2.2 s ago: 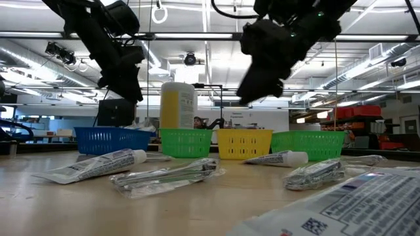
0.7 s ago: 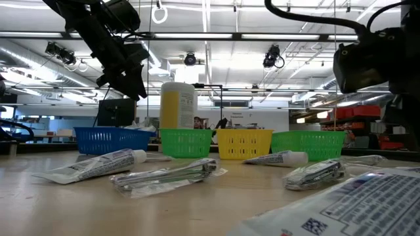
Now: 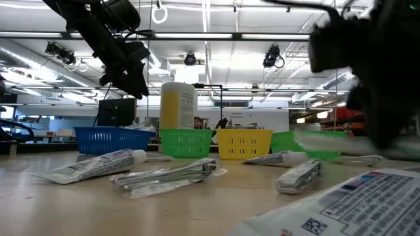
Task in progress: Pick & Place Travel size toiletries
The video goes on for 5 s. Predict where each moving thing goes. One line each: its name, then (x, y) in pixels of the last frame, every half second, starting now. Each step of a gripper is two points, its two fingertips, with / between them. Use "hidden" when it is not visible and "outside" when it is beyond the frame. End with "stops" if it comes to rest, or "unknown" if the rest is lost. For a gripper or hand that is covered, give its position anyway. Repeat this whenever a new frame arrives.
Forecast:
plastic-wrapped toothbrush: (360, 146) (256, 62) (218, 41) (205, 40) (200, 46) (197, 43) (196, 37) (196, 37) (193, 49) (164, 86) (117, 112)
robot's left gripper: (141, 97)/(148, 95) (155, 88)/(159, 85) (181, 54)/(181, 48) (181, 44)/(179, 34) (194, 57)/(192, 44) (199, 47)/(198, 34) (200, 44)/(199, 35) (200, 35)/(199, 32) (199, 45)/(199, 42) (169, 82)/(170, 79) (119, 115)/(122, 113)
robot's right gripper: (382, 147)/(379, 149) (239, 47)/(239, 49) (206, 27)/(207, 29) (196, 31)/(197, 33) (193, 39)/(193, 40) (192, 28)/(192, 30) (191, 24)/(192, 26) (192, 26)/(192, 27) (192, 37)/(195, 42) (206, 70)/(213, 75) (210, 78)/(216, 81)

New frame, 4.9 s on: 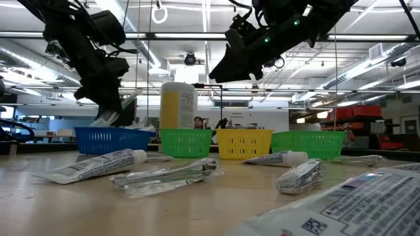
plastic-wrapped toothbrush: (116, 110) (122, 127) (123, 127) (123, 127) (123, 128) (124, 131) stops
robot's left gripper: (118, 114)/(120, 113) (122, 124)/(129, 122) (140, 112)/(144, 109) (135, 129)/(140, 128) (137, 129)/(139, 128) (141, 125)/(141, 125) (132, 130)/(134, 130) (122, 122)/(128, 121) (157, 85)/(160, 81) (150, 93)/(153, 88) (152, 93)/(153, 89)

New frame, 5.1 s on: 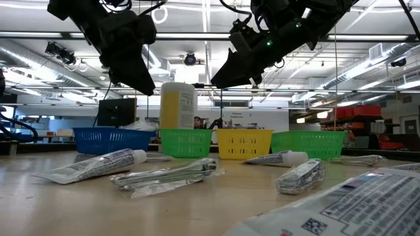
clear packet of cotton swabs: (151, 157) (151, 157) (151, 157) (151, 157) (154, 146) (159, 119) (182, 106) (185, 120) (184, 138) (184, 149) hidden
robot's left gripper: (152, 93)/(153, 88) (149, 116)/(152, 111) (153, 136)/(158, 132) (145, 162)/(150, 162) (146, 163)/(147, 163) (160, 119)/(161, 118) (185, 100)/(186, 99) (184, 136)/(184, 137) (181, 139)/(182, 141) (195, 102)/(197, 102) (160, 47)/(163, 45)
robot's right gripper: (212, 83)/(217, 87) (212, 84)/(217, 87) (213, 85)/(218, 89) (213, 85)/(218, 89) (213, 85)/(218, 88) (219, 93)/(223, 96) (235, 111)/(237, 111) (235, 112)/(237, 111) (234, 111)/(236, 111) (231, 108)/(232, 108) (230, 98)/(227, 102)

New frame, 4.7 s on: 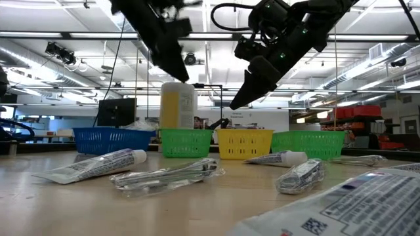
clear packet of cotton swabs: (167, 177) (167, 177) (166, 177) (162, 175) (162, 160) (163, 106) (186, 93) (187, 115) (188, 136) (187, 147) hidden
robot's left gripper: (185, 81)/(188, 80) (144, 46)/(147, 43) (148, 37)/(150, 33) (149, 35)/(151, 29) (149, 33)/(150, 28) (148, 32)/(150, 27) (152, 27)/(154, 24) (156, 30)/(159, 28) (156, 31)/(159, 29) stops
robot's right gripper: (231, 108)/(232, 108) (226, 69)/(218, 78) (203, 94)/(187, 105) (192, 179)/(181, 175) (188, 179)/(184, 177) (182, 91)/(180, 94) (197, 96)/(197, 96) (194, 115)/(194, 115) (192, 131)/(192, 131) (188, 123)/(189, 122) (233, 95)/(223, 100)

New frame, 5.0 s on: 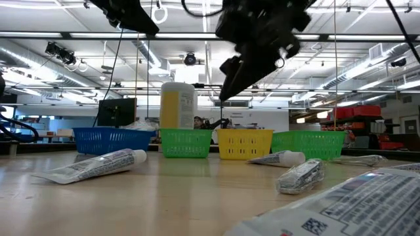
clear packet of cotton swabs: (300, 176) (300, 176) (300, 176) (301, 176) (294, 169) (248, 140) (211, 116) (209, 115) (206, 114) (203, 113) (193, 110)
robot's left gripper: (156, 33)/(158, 31) (156, 33)/(158, 31) (156, 33)/(159, 31) (157, 33)/(159, 30) (157, 33)/(159, 30) (159, 33)/(161, 27) (179, 77)/(179, 74) (198, 106)/(198, 103) (200, 106)/(200, 105) (200, 107)/(200, 106) (187, 107)/(187, 107)
robot's right gripper: (233, 95)/(223, 100) (304, 103)/(276, 112) (342, 140)/(299, 145) (338, 172)/(297, 170) (317, 192)/(299, 186) (236, 126)/(233, 125) (213, 119)/(212, 119) (208, 114)/(207, 113) (204, 109)/(203, 108) (204, 109)/(204, 109) (207, 112)/(209, 109)

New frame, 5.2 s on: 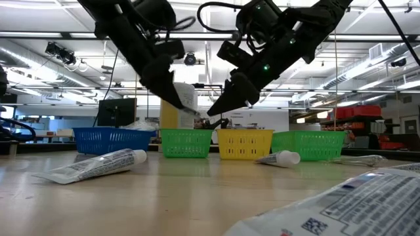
clear packet of cotton swabs: (184, 109) (180, 133) hidden hidden hidden hidden hidden hidden hidden hidden hidden
clear packet of cotton swabs: (358, 161) (358, 161) (358, 161) (358, 161) (358, 161) (350, 154) (311, 131) (238, 97) (218, 92) (211, 94) (204, 96)
robot's left gripper: (180, 107)/(181, 107) (183, 136)/(184, 137) (186, 132)/(187, 133) (186, 131)/(188, 133) (186, 131)/(188, 133) (186, 131)/(188, 133) (190, 126)/(192, 127) (187, 76)/(188, 73) (187, 81)/(189, 75) (192, 96)/(195, 90) (201, 84)/(202, 81)
robot's right gripper: (209, 114)/(210, 112) (232, 127)/(234, 127) (266, 93)/(268, 95) (339, 120)/(352, 120) (364, 165)/(380, 167) (376, 169)/(379, 169) (332, 124)/(333, 126) (246, 100)/(246, 99) (218, 113)/(219, 111) (213, 109)/(214, 107) (212, 107)/(213, 105)

